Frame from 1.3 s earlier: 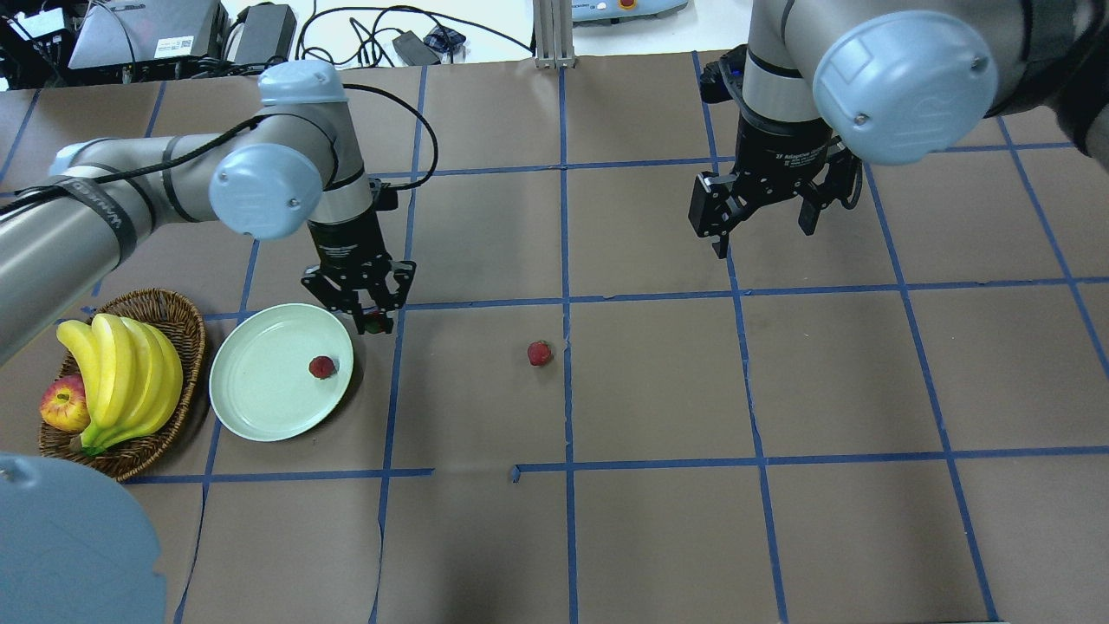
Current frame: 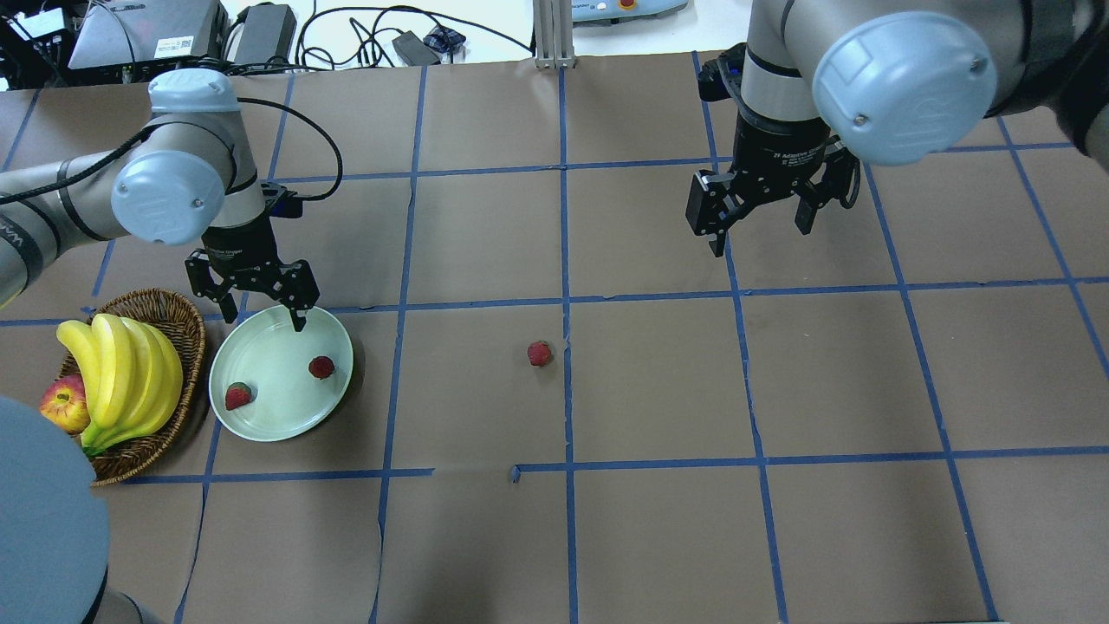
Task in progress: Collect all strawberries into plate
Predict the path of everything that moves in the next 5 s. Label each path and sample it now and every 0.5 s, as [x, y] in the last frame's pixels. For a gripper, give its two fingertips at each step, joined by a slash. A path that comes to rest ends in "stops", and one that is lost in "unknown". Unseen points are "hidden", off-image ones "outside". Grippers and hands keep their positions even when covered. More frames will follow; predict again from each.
red strawberry: [539, 354] [539, 354] [539, 354] [539, 354] [539, 354] [536, 349] [486, 322] [387, 308] [294, 319] [262, 335] [257, 340]
robot's left gripper: [238, 322]/[301, 328] [326, 311]/[390, 310] [430, 323]/[491, 322] [479, 350]/[541, 348] [505, 357]/[561, 353] [525, 359]/[549, 357] [494, 326]/[516, 325] [383, 308]/[405, 312] [284, 324]/[305, 330] [262, 328]/[292, 335] [248, 278]/[313, 285]
robot's right gripper: [720, 250]/[798, 229] [721, 249]/[800, 228] [725, 245]/[805, 224] [741, 236]/[823, 220] [742, 237]/[823, 221] [742, 239]/[823, 222] [742, 238]/[823, 222] [741, 237]/[822, 221] [741, 236]/[823, 220] [741, 235]/[823, 218] [742, 227]/[824, 211]

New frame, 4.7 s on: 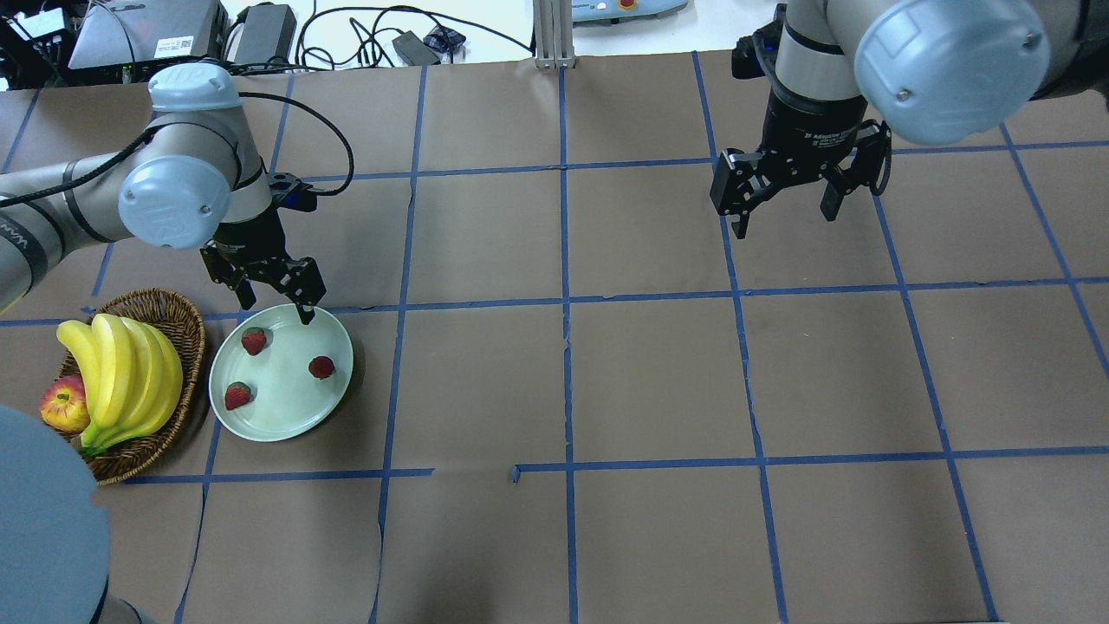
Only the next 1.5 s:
robot's left gripper: [254, 308]/[306, 319] [247, 245]/[318, 247] [258, 221]/[340, 213] [277, 236]/[365, 236]
robot's right gripper: [741, 232]/[823, 215] [741, 216]/[825, 202] [732, 190]/[820, 183] [729, 189]/[818, 184]

